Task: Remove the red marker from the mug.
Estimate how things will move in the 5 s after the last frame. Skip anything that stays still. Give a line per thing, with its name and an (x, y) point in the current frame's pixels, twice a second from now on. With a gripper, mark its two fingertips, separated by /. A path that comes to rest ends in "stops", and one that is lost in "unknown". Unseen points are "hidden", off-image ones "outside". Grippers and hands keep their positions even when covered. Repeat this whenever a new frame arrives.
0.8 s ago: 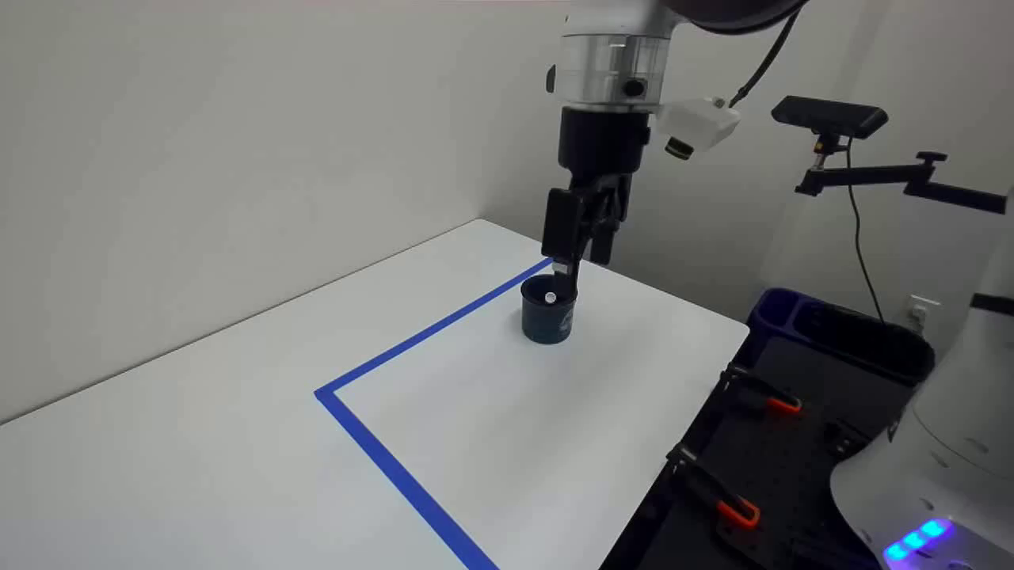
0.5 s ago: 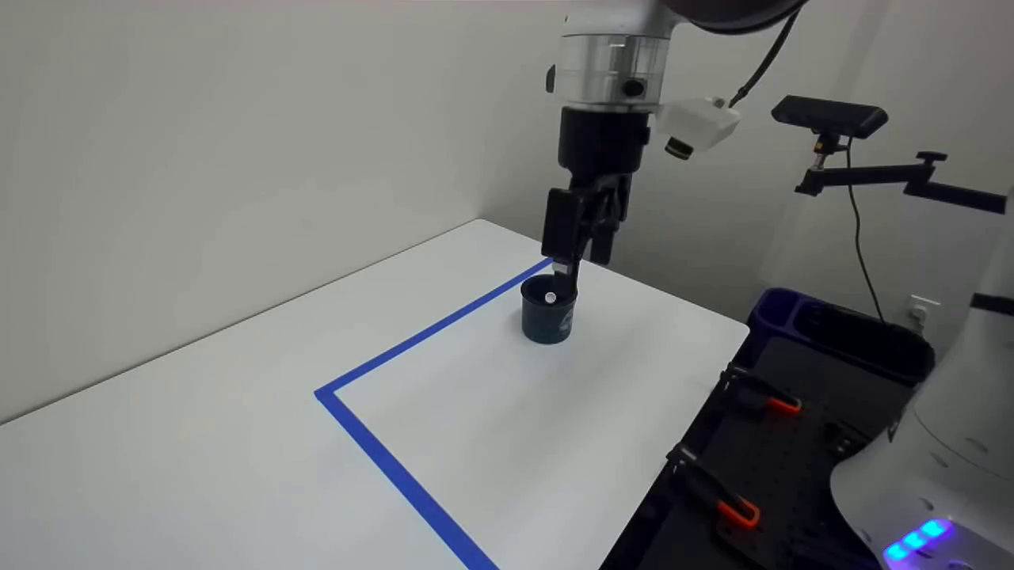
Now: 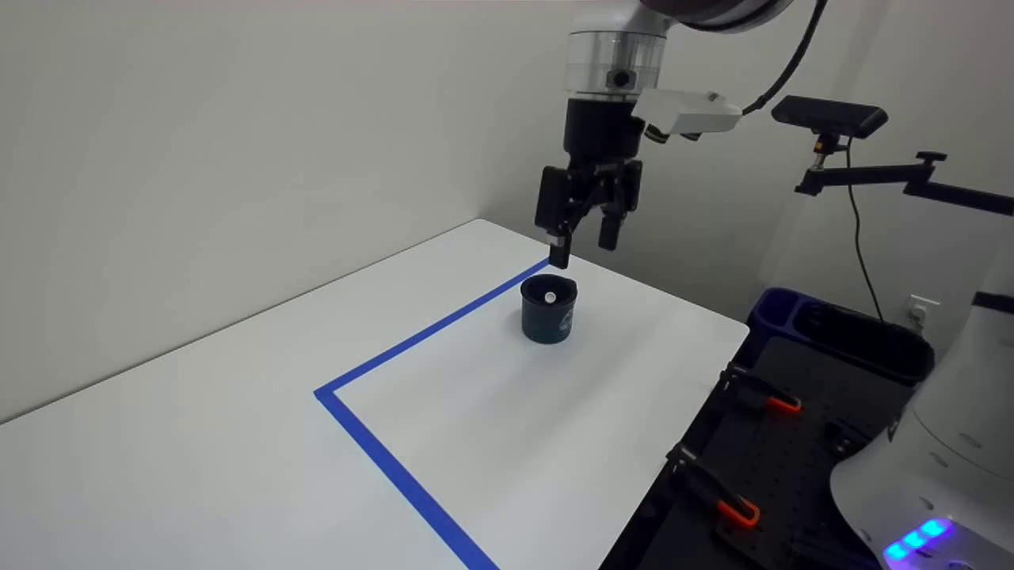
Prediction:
red marker: (550, 309) (550, 309) (550, 309) (550, 309) (550, 309) (550, 309) (550, 309) (548, 308) (547, 307) (548, 301) (548, 275)
gripper: (603, 248)/(559, 265) (610, 223)/(557, 224) (588, 256)/(535, 255) (574, 275)/(528, 274) (567, 286)/(534, 285) (564, 291)/(538, 290) (557, 294)/(537, 293) (555, 299)/(539, 298) (560, 305)/(539, 304) (554, 305)/(545, 304) (554, 278)/(544, 277)

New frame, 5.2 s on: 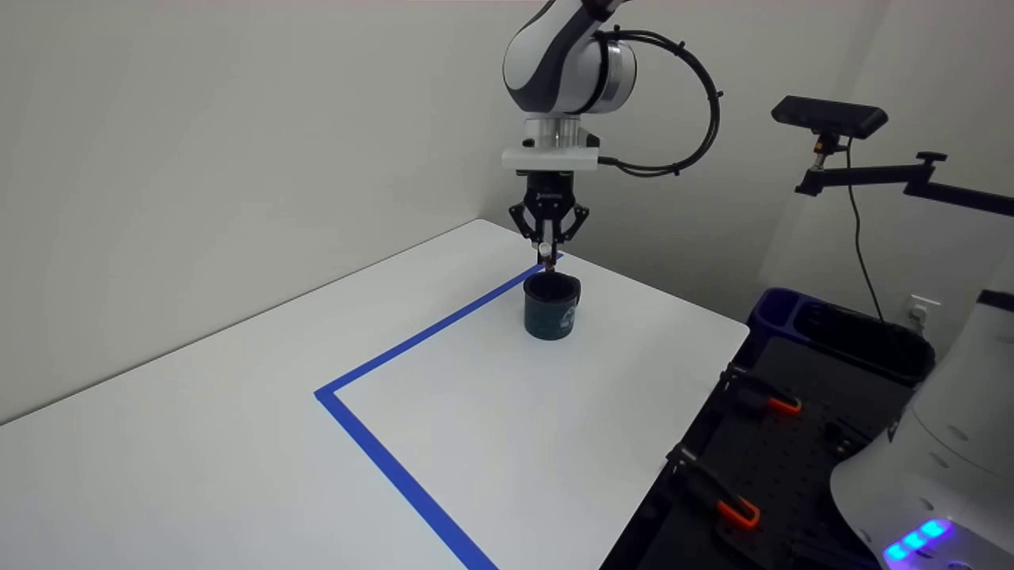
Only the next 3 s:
red marker: (547, 260) (566, 273) (577, 297) (588, 322) (595, 338) (598, 347) (600, 352)
gripper: (552, 263)/(542, 263) (568, 274)/(557, 273) (604, 317)/(594, 316) (599, 338)/(590, 335) (597, 338)/(579, 329) (610, 314)/(569, 294) (607, 271)/(562, 249)

